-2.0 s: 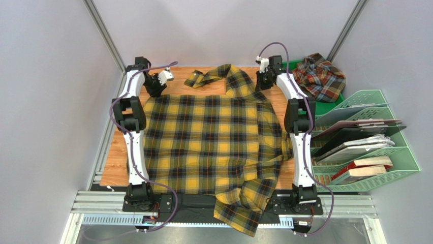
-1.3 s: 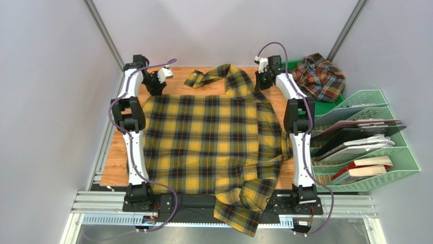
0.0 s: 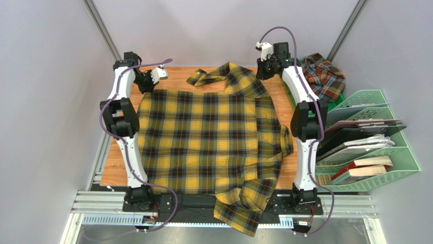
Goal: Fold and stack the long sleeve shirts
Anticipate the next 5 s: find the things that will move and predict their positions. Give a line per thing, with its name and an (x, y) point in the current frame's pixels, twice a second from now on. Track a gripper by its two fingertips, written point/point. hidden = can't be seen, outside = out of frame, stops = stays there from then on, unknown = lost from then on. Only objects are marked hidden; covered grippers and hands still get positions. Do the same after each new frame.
yellow plaid long sleeve shirt: (213, 141) (212, 146) (212, 150) (212, 152) (212, 155) (213, 156) (213, 156) (213, 151) stops
robot's left gripper: (153, 92)/(153, 92) (146, 101)/(146, 101) (146, 121)/(146, 121) (146, 131)/(146, 131) (144, 127)/(144, 127) (144, 138)/(144, 140) (145, 125)/(147, 127) (146, 125)/(146, 126) (147, 113)/(150, 116) (145, 110)/(149, 114) (144, 111)/(148, 115)
robot's right gripper: (258, 77)/(258, 77) (264, 91)/(264, 91) (267, 115)/(267, 115) (265, 133)/(265, 133) (267, 128)/(267, 128) (267, 139)/(270, 138) (266, 133)/(270, 132) (261, 127)/(265, 127) (254, 97)/(263, 94) (244, 88)/(254, 88) (241, 90)/(246, 90)

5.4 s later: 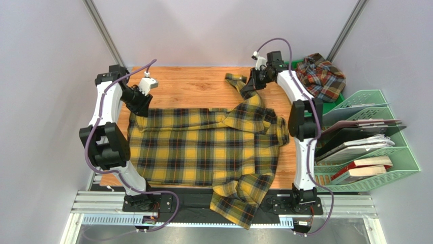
robot's left gripper: (144, 112)/(148, 116) (147, 119)/(152, 123) (148, 122)/(153, 126) (148, 122)/(153, 126) (147, 122)/(152, 126) (152, 114)/(156, 118) (164, 111)/(171, 130) (198, 144)/(197, 168) (215, 150)/(213, 166) (200, 183)/(200, 183) (212, 192)/(212, 192)
robot's right gripper: (245, 91)/(245, 91) (232, 150)/(237, 142) (247, 111)/(254, 109) (243, 121)/(251, 122) (239, 118)/(245, 119) (236, 114)/(236, 114) (234, 141)/(234, 141) (234, 159)/(234, 158) (226, 158)/(226, 157) (230, 152)/(235, 132) (233, 135)/(235, 132)

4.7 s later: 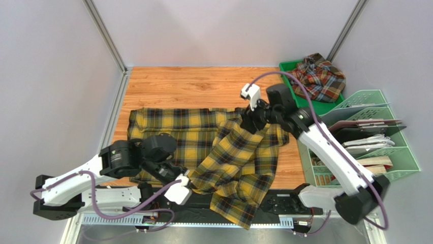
yellow plaid long sleeve shirt: (210, 153) (210, 153) (210, 153) (210, 153) (211, 152) (212, 152) (212, 152) (212, 152) (212, 150) (214, 142) (216, 137)
robot's left gripper: (199, 191)/(199, 191) (217, 190)/(217, 190) (219, 162)/(219, 162) (190, 125)/(190, 125) (170, 129)/(170, 129) (167, 123)/(167, 123) (157, 123)/(157, 123) (147, 121)/(155, 126) (150, 132)/(154, 135) (148, 108)/(152, 109) (149, 115)/(155, 118)
robot's right gripper: (239, 128)/(245, 119) (226, 136)/(227, 135) (218, 147)/(223, 146) (242, 137)/(248, 136) (250, 133)/(257, 133) (249, 124)/(255, 125) (251, 124)/(258, 124) (254, 132)/(259, 129) (254, 129)/(258, 125) (251, 108)/(257, 101) (253, 118)/(259, 112)

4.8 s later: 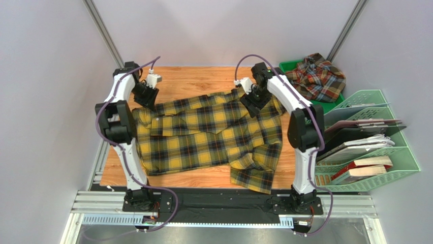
yellow plaid long sleeve shirt: (216, 137) (215, 133) (214, 127) stops
robot's left gripper: (148, 108)/(154, 110) (150, 131)/(157, 133) (149, 112)/(155, 114) (149, 106)/(157, 111) (148, 119)/(158, 126) (147, 121)/(161, 130) (152, 136)/(160, 146) (152, 149)/(155, 160) (148, 150)/(149, 160) (147, 153)/(147, 153) (144, 148)/(144, 148)
robot's right gripper: (252, 117)/(259, 110) (255, 129)/(261, 124) (249, 123)/(255, 119) (236, 158)/(240, 153) (232, 180)/(232, 179) (248, 170)/(250, 157) (259, 162)/(261, 157) (256, 164)/(257, 160) (257, 161)/(257, 161) (256, 157)/(256, 157) (259, 157)/(259, 157)

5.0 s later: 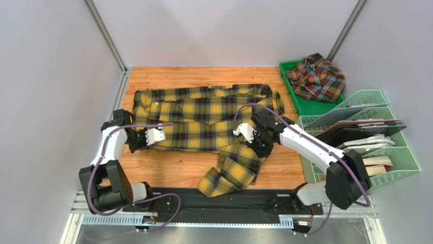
yellow plaid long sleeve shirt: (212, 126) (213, 123) (213, 120) (213, 116) (213, 116) (213, 116) (213, 116) (213, 117) (212, 117) (213, 124) (215, 128)
robot's left gripper: (144, 148)/(144, 148) (143, 131)/(143, 131) (142, 108)/(142, 108) (144, 104)/(144, 104) (145, 104)/(145, 104) (142, 104)/(145, 108) (142, 107)/(147, 112) (143, 115)/(148, 119) (141, 121)/(144, 124) (140, 132)/(142, 134) (143, 115)/(151, 125)
robot's right gripper: (259, 157)/(259, 157) (261, 136)/(261, 136) (256, 102)/(256, 102) (252, 94)/(252, 94) (251, 94)/(251, 94) (251, 97)/(258, 88) (263, 116)/(270, 113) (267, 122)/(268, 121) (271, 125)/(271, 125) (273, 140)/(274, 140) (269, 129)/(275, 125)

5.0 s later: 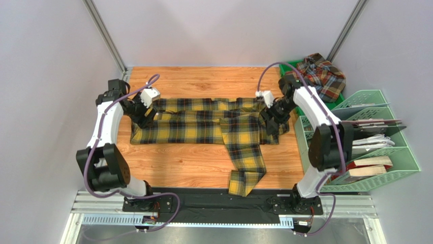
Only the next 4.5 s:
yellow plaid long sleeve shirt: (215, 128) (215, 128) (215, 129) (214, 126) (212, 122) (211, 122) (210, 122) (211, 121) (213, 116) (214, 112)
robot's left gripper: (145, 115)/(153, 125) (150, 122)/(159, 134) (150, 129)/(159, 141) (164, 131)/(173, 145) (198, 131)/(203, 145) (214, 130)/(216, 134) (215, 136)/(215, 136) (214, 134)/(214, 139) (182, 105)/(192, 123) (165, 102)/(181, 113)
robot's right gripper: (268, 135)/(274, 128) (249, 178)/(247, 167) (241, 183)/(240, 178) (234, 160)/(234, 160) (225, 132)/(225, 132) (221, 128)/(221, 127) (224, 143)/(226, 125) (219, 134)/(219, 133) (227, 59)/(227, 58) (230, 34)/(230, 34)

